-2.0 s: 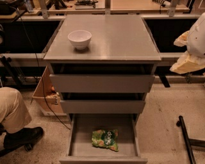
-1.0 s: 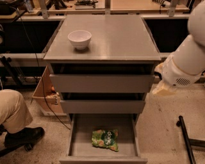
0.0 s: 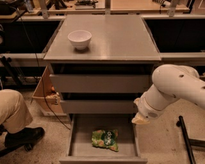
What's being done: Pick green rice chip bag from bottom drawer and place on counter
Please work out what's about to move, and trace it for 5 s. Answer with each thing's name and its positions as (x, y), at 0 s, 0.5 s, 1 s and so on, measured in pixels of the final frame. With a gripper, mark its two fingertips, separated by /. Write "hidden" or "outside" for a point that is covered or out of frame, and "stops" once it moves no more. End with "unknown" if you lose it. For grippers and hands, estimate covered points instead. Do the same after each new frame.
robot gripper: (132, 121)/(134, 102) (131, 123)/(133, 103) (127, 127)/(130, 109) (124, 130)/(126, 115) (119, 135)/(120, 128) (116, 137)/(118, 131) (113, 137)/(115, 132) (112, 136)/(114, 130) (111, 135)/(114, 129) (110, 134)/(113, 123) (109, 134)/(112, 122)

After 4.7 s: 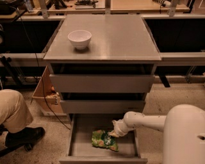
robot gripper: (109, 134)/(112, 121) (108, 134)/(112, 122) (107, 134)/(111, 122) (107, 134)/(110, 123) (106, 137)/(110, 126) (105, 139)/(108, 130) (105, 138)/(107, 131) (105, 137)/(106, 132) stops

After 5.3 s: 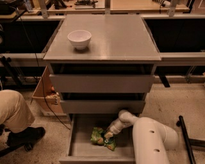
green rice chip bag: (103, 138) (106, 136) (113, 138) (120, 138) (128, 132) (128, 130) (127, 123) (133, 107) (139, 91) (145, 75) (147, 59)
robot gripper: (104, 136)/(106, 132) (108, 135)/(109, 131) (114, 137)/(115, 133) (122, 138)/(123, 134) (131, 134)/(132, 129) (130, 131)/(131, 127) (129, 125)/(130, 121) (136, 110)/(138, 106) (144, 94)/(145, 90) (150, 79)/(152, 74) (153, 64)/(156, 58)

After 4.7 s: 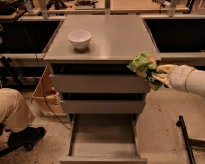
green rice chip bag: (146, 70) (148, 54) (142, 40) (131, 32) (117, 34) (107, 37) (107, 40) (106, 41) stops
robot gripper: (152, 74)/(154, 69) (154, 59)/(156, 53) (149, 44)/(151, 38) (138, 36)/(140, 30) (122, 37)/(124, 31) (110, 38)/(112, 32) (108, 40)/(111, 34) (106, 42)/(109, 35) (103, 51)/(110, 31) (101, 60)/(112, 25) (104, 61)/(115, 22)

